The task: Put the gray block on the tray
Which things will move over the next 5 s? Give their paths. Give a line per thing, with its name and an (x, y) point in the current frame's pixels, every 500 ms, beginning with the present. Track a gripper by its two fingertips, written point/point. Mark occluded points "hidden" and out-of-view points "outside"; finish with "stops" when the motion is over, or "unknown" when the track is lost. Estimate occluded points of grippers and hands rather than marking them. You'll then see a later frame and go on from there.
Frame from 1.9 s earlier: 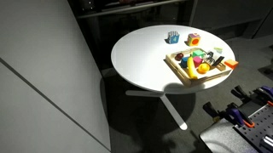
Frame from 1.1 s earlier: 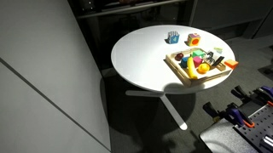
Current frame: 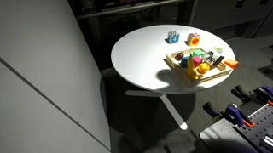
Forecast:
black robot gripper: (238, 8)/(262, 4) (225, 11)/(247, 8) (221, 17)/(241, 13) (221, 21)/(237, 18) (221, 22)/(236, 18) (220, 24)/(235, 20) (217, 30)/(232, 26) (216, 37)/(231, 32) (216, 44)/(229, 39) (214, 47)/(226, 43) (212, 49)/(224, 46)

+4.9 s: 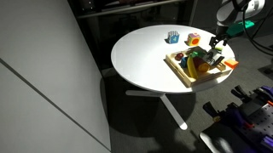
gray block: (216, 55) (216, 55) (216, 55) (216, 54) (216, 53) (216, 51) (211, 43) (204, 40) (197, 44) (191, 46) (189, 46)
black robot gripper: (212, 49)/(224, 45) (212, 51)/(224, 47) (212, 52)/(224, 48) (212, 51)/(221, 48) (212, 51)/(219, 48) (211, 49)/(216, 48) (207, 42)/(212, 40) (199, 39)/(204, 37) (192, 40)/(201, 36) (192, 41)/(203, 36) (194, 39)/(206, 34)

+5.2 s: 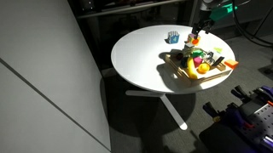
gray block: (189, 47) (189, 47) (189, 47) (189, 47) (189, 47) (189, 47) (189, 47) (189, 45) (191, 42) (195, 40) (198, 45)
black robot gripper: (195, 38)/(207, 33) (193, 38)/(205, 34) (190, 40)/(203, 35) (188, 42)/(201, 38) (187, 45)/(199, 41) (186, 47)/(197, 43) (187, 47)/(194, 45) (187, 45)/(192, 43) (188, 42)/(194, 40) (192, 40)/(198, 38) (195, 44)/(201, 42)

